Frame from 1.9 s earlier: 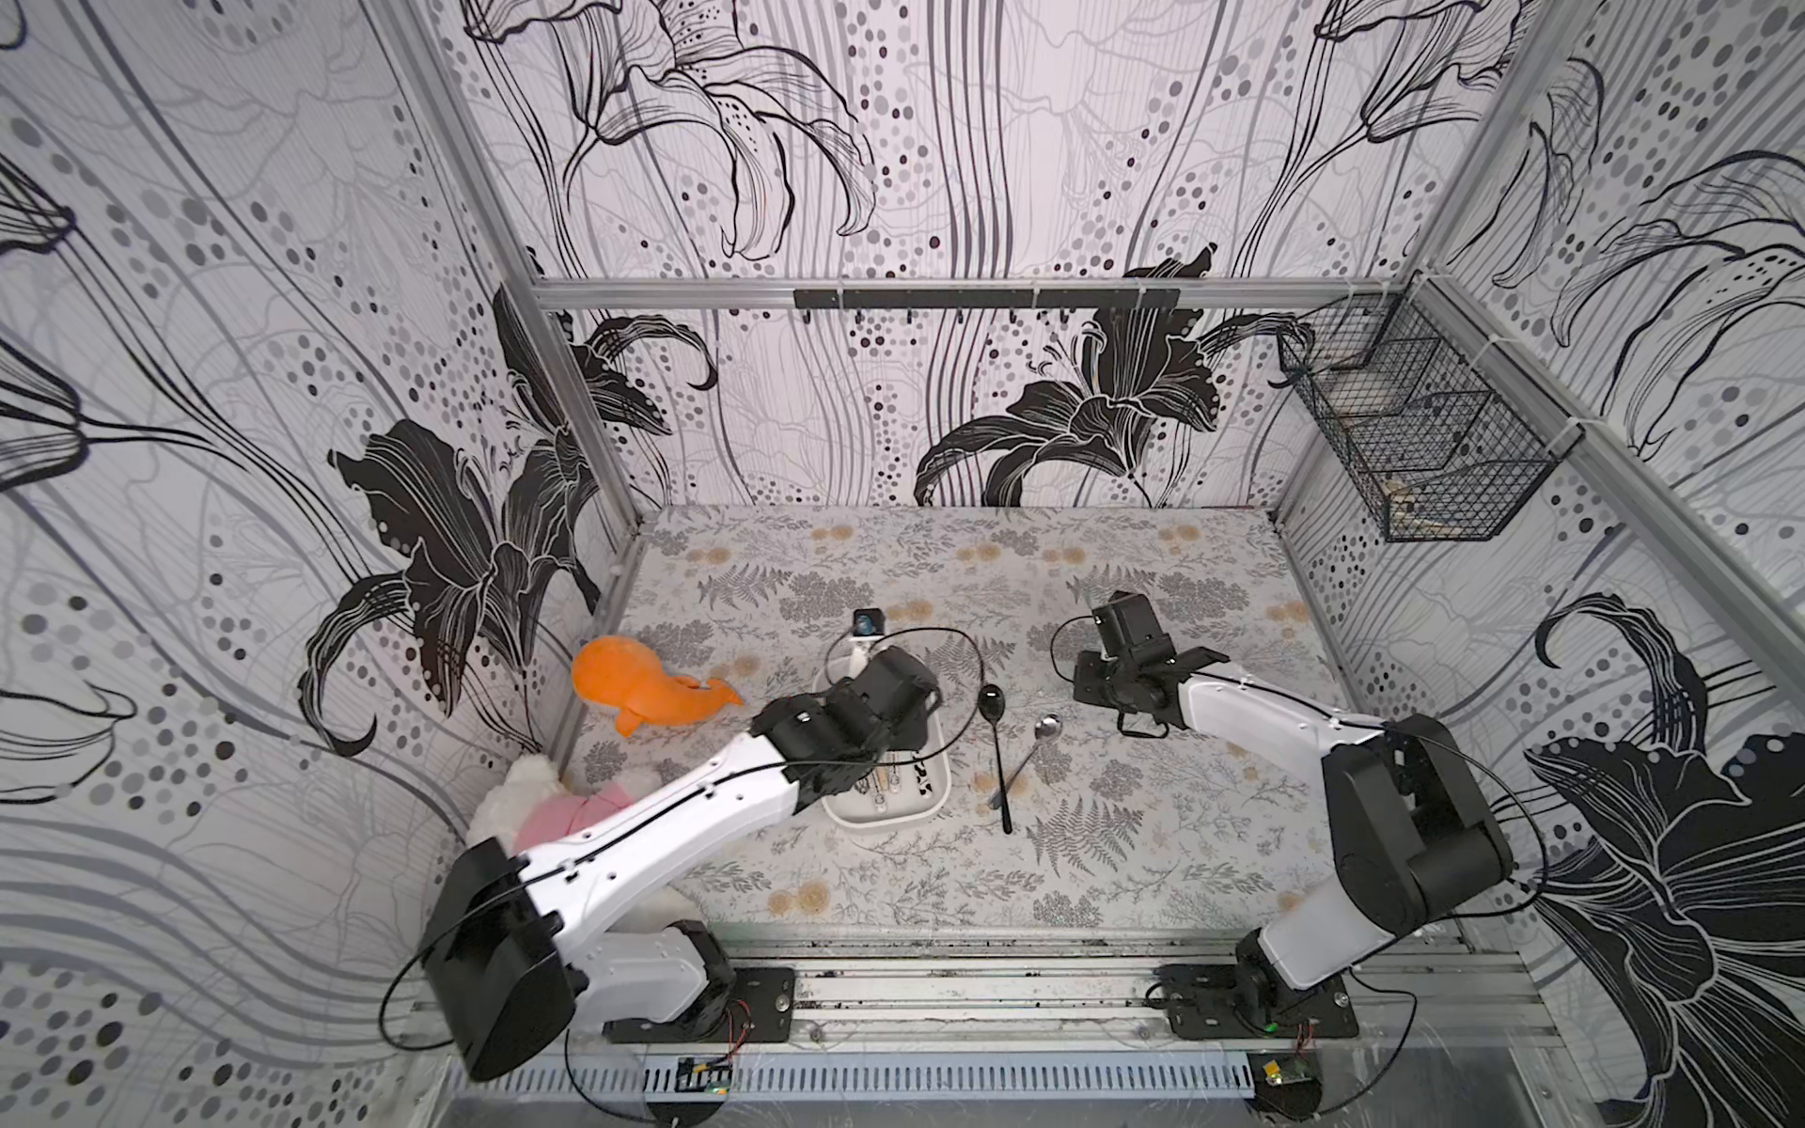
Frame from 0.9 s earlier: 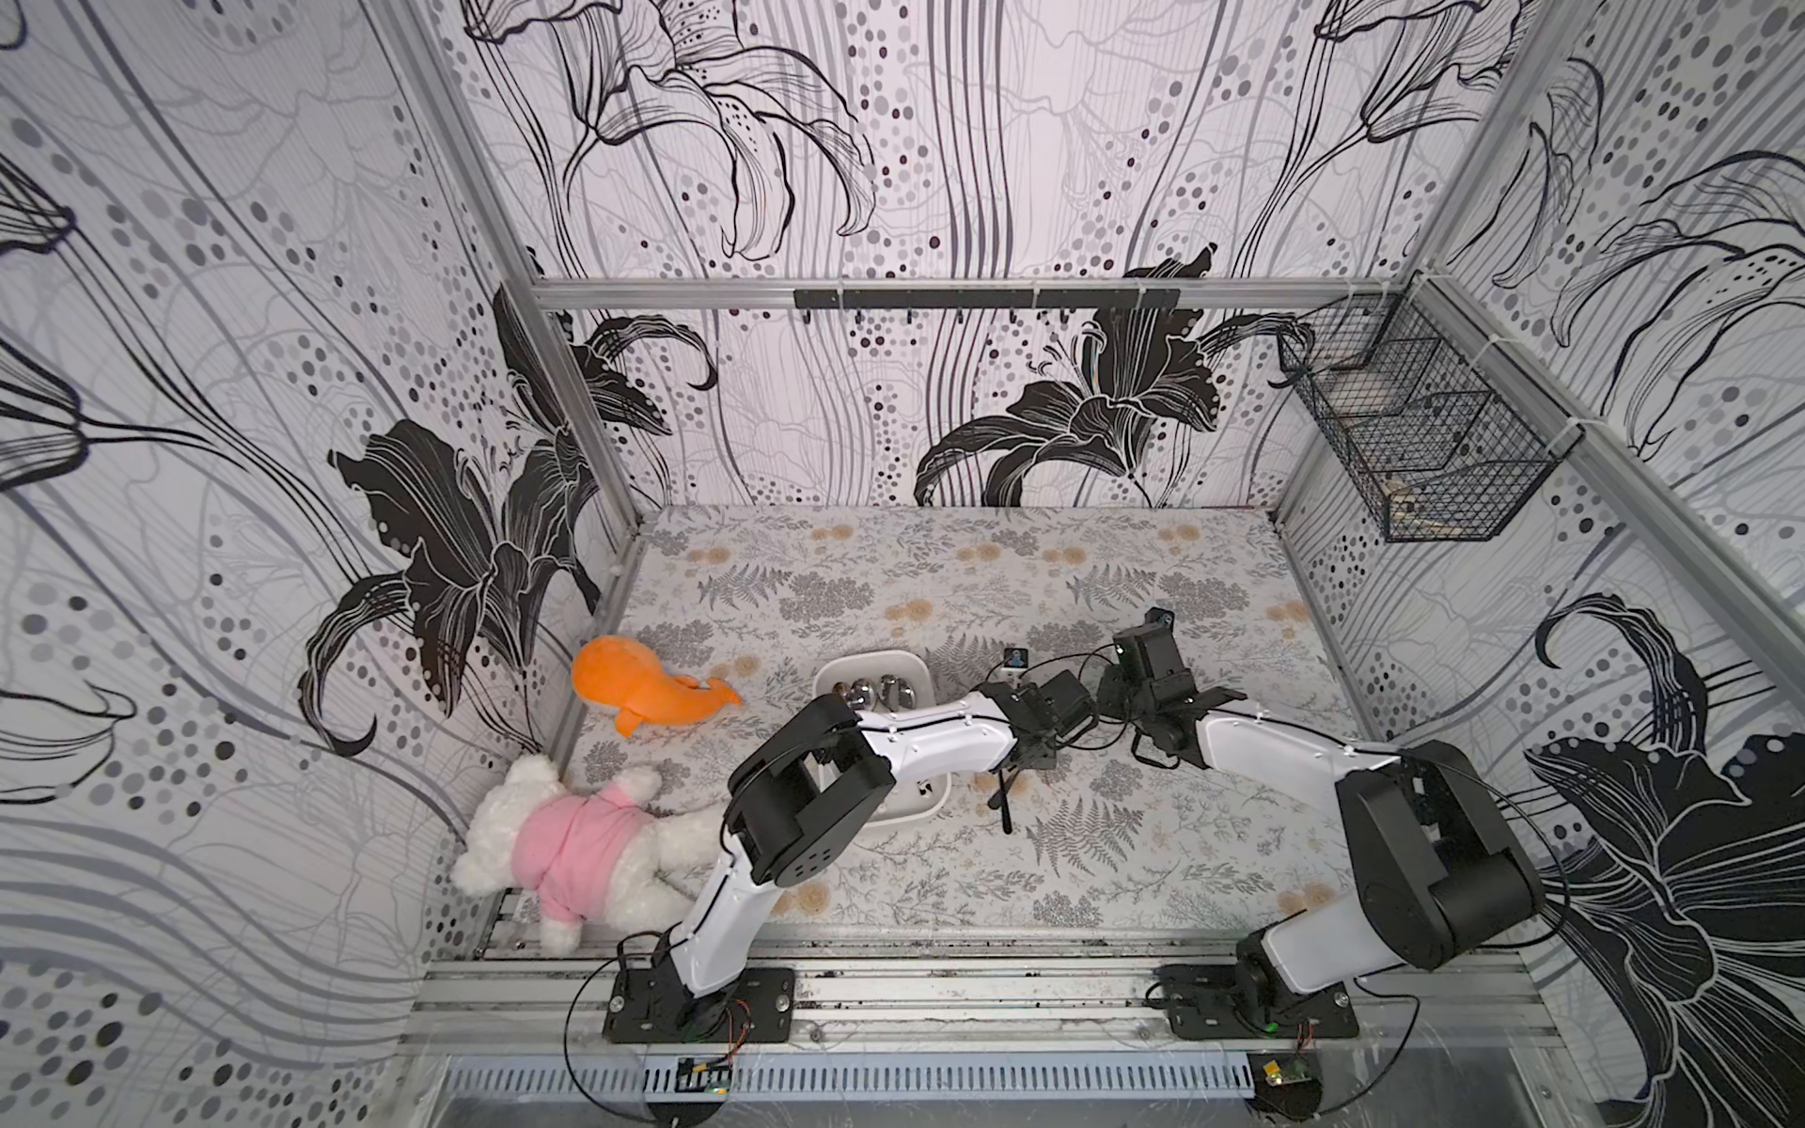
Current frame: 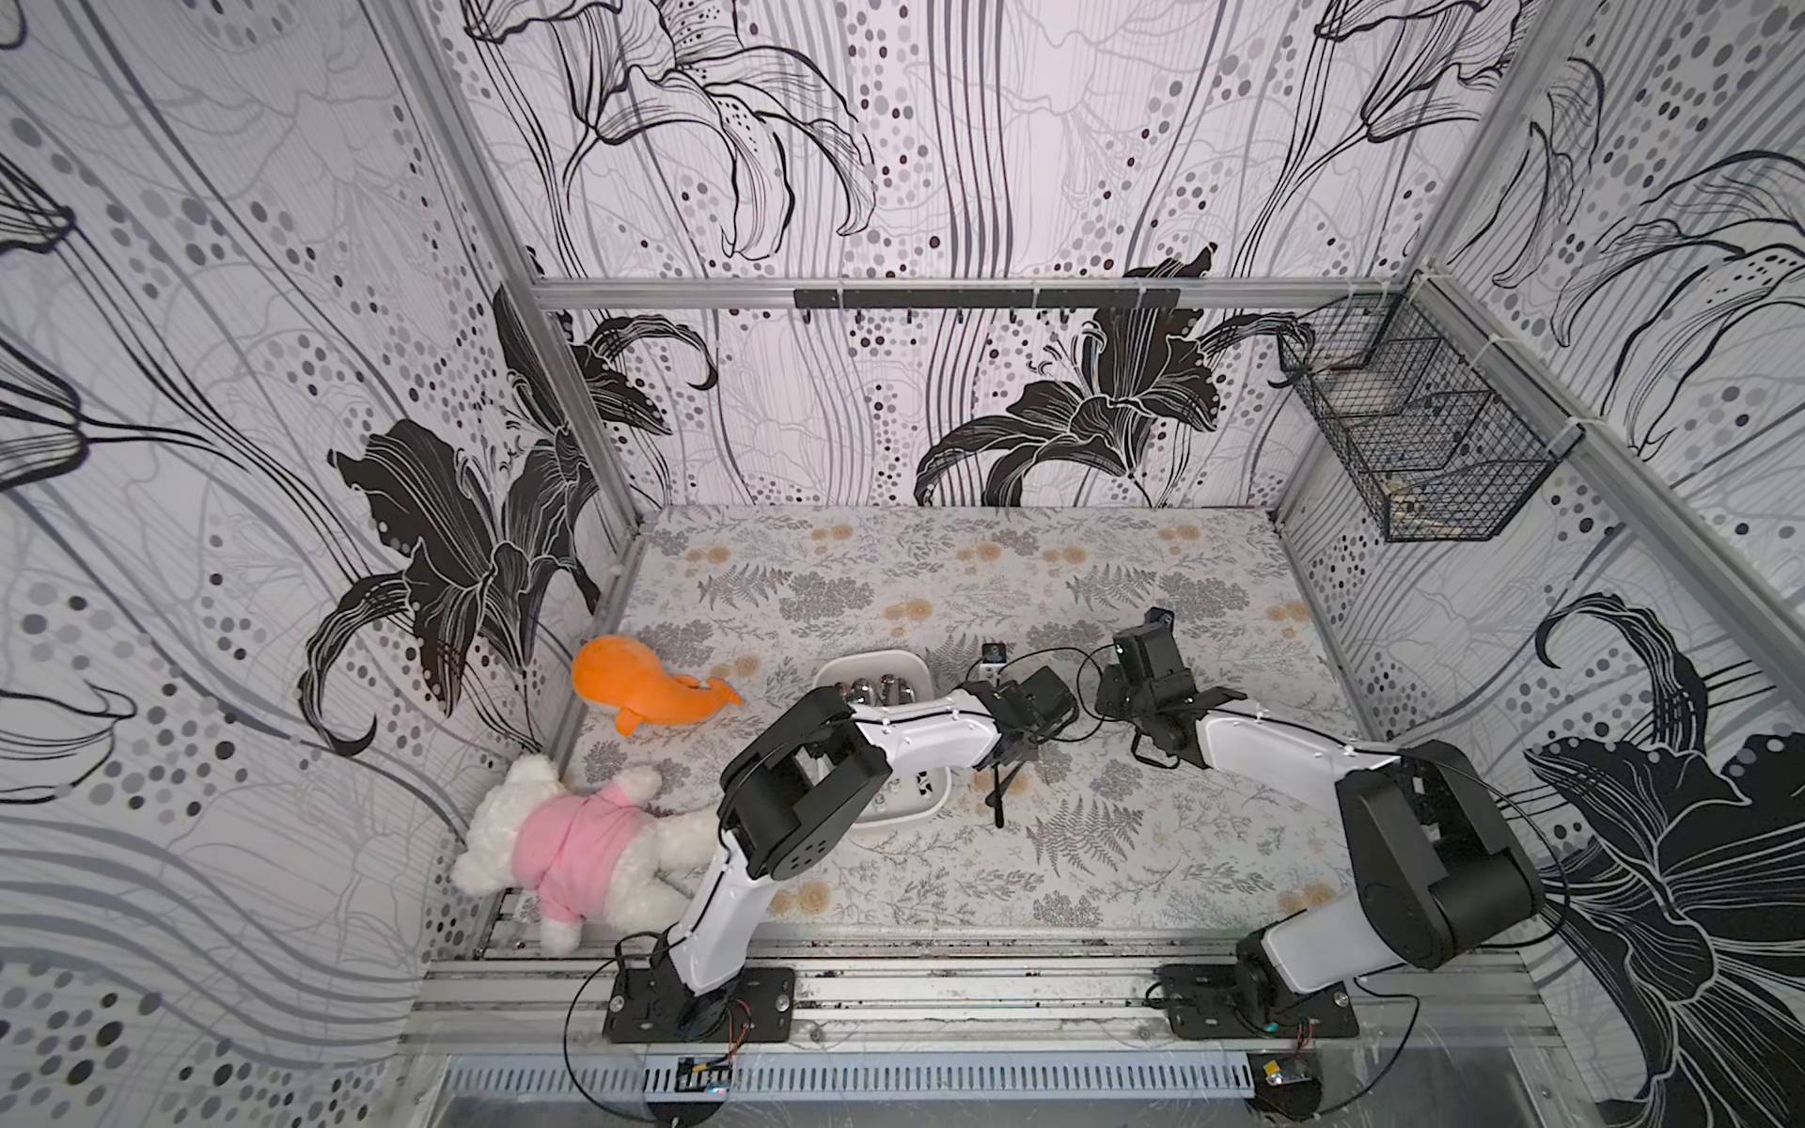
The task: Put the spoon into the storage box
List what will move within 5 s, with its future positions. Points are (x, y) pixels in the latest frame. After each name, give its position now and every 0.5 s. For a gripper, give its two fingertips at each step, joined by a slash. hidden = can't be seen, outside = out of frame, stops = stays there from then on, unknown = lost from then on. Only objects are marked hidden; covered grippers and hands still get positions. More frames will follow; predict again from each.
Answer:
black spoon: (996, 750) (990, 747) (976, 726) (920, 723) (880, 735) stops
silver spoon: (1024, 759) (1024, 759) (1024, 759) (1024, 759) (1024, 759) (1024, 759) (1024, 759) (1024, 759) (1022, 759) (1027, 760) (1079, 768)
robot's left gripper: (987, 731)/(990, 731) (985, 726)/(989, 726) (990, 708)/(994, 708) (902, 683)/(905, 683) (876, 707)/(880, 707) (876, 713)/(879, 713) (866, 708)/(884, 705) (818, 671)/(859, 662) (793, 698)/(837, 689) stops
robot's right gripper: (1111, 684)/(1129, 689) (1111, 684)/(1129, 689) (1111, 684)/(1129, 689) (1110, 685)/(1127, 689) (1108, 689)/(1125, 693) (1106, 690)/(1124, 695) (1104, 690)/(1124, 695) (1055, 720)/(1079, 724) (992, 767)/(1018, 767) (1012, 768)/(1037, 767) (1066, 763)/(1091, 765)

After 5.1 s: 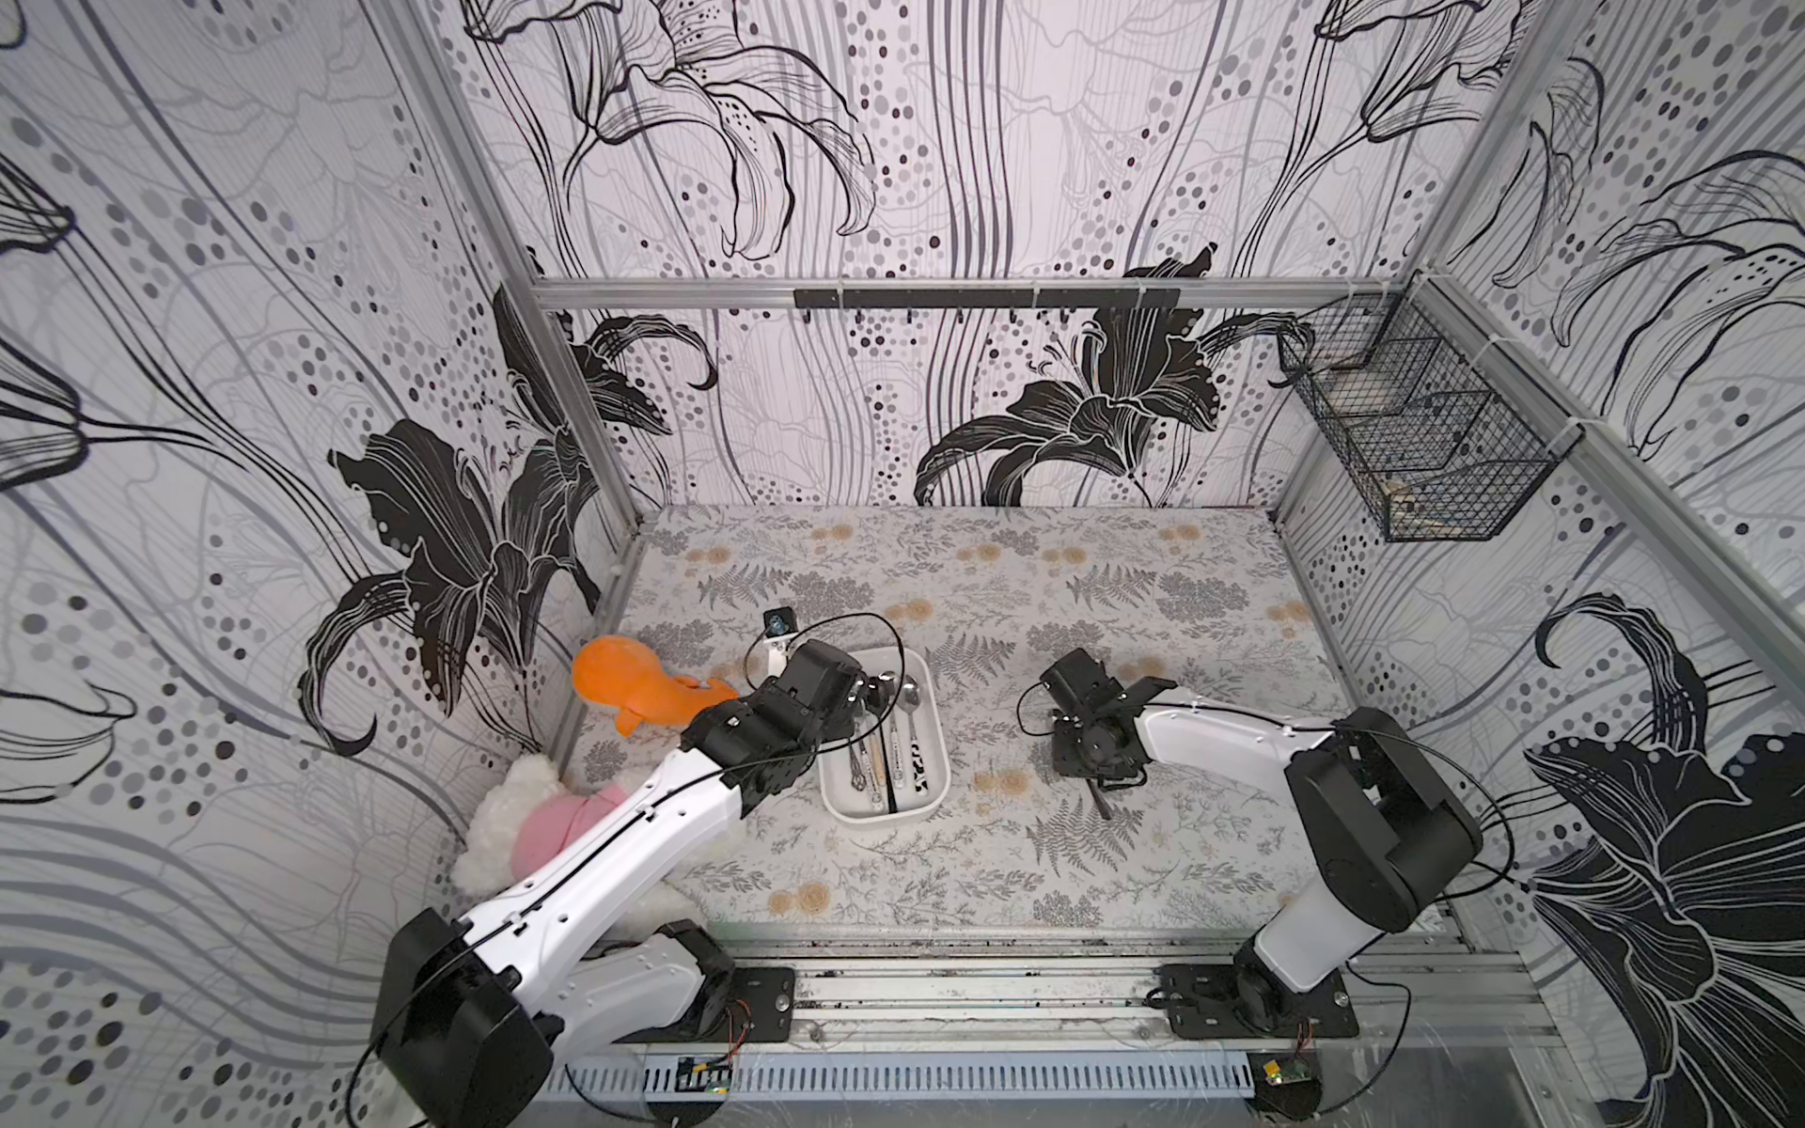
silver spoon: (1089, 770) (1089, 770) (1089, 770) (1086, 770) (1078, 772) (1072, 773) (1010, 739) (933, 715) (904, 729) stops
robot's right gripper: (1066, 763)/(1091, 765) (1063, 756)/(1083, 757) (1063, 754)/(1079, 754) (1063, 753)/(1077, 753) (1067, 751)/(1069, 751) (1064, 753)/(1067, 753) (1038, 721)/(1040, 721) (916, 685)/(918, 685) (894, 709)/(897, 708) stops

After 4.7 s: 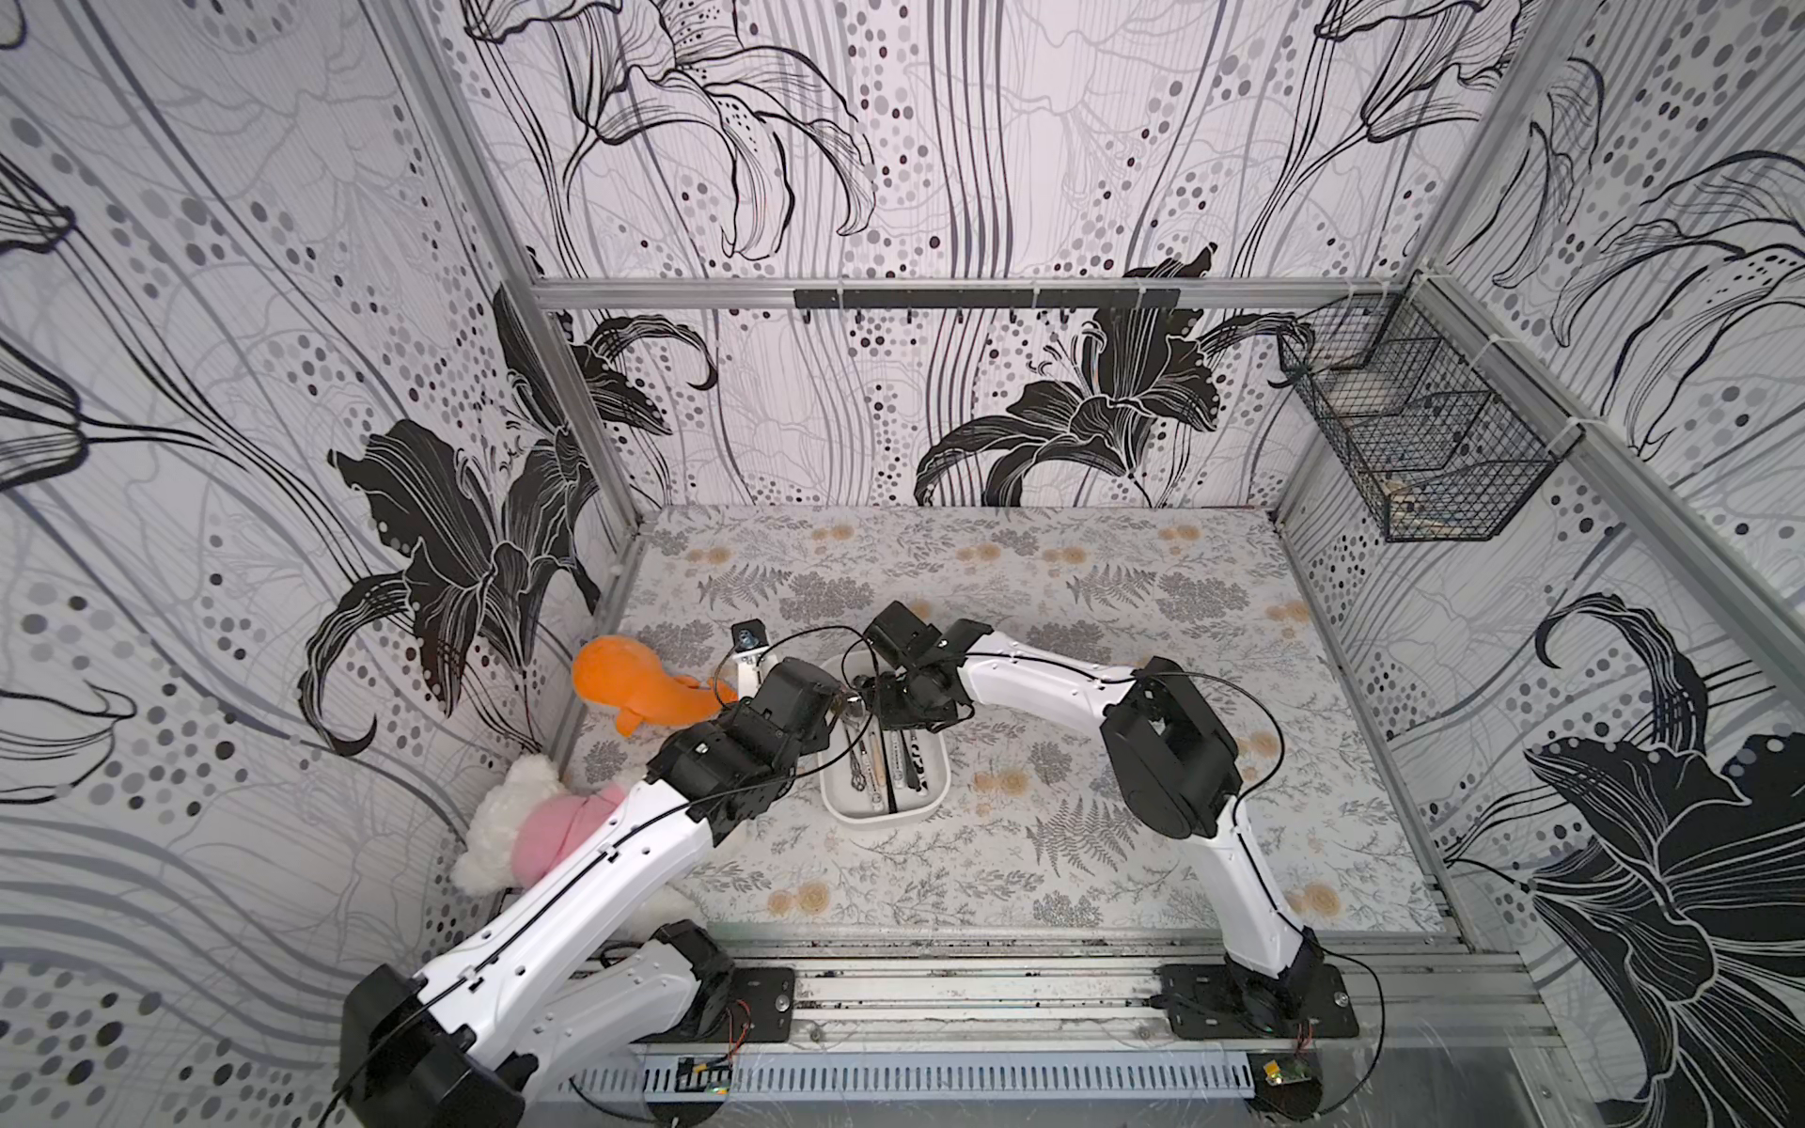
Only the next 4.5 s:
robot's left gripper: (761, 710)/(806, 699) (761, 710)/(807, 699) (762, 700)/(813, 681) (719, 691)/(783, 670) (709, 670)/(773, 655) (705, 660)/(769, 650) (713, 657)/(777, 651) (711, 655)/(779, 648) stops
robot's right gripper: (899, 716)/(901, 716) (893, 716)/(903, 715) (912, 656)/(935, 654) (1125, 642)/(1175, 651) (1161, 625)/(1220, 633) (1192, 647)/(1252, 656) (1186, 665)/(1238, 669) (1172, 669)/(1232, 667) stops

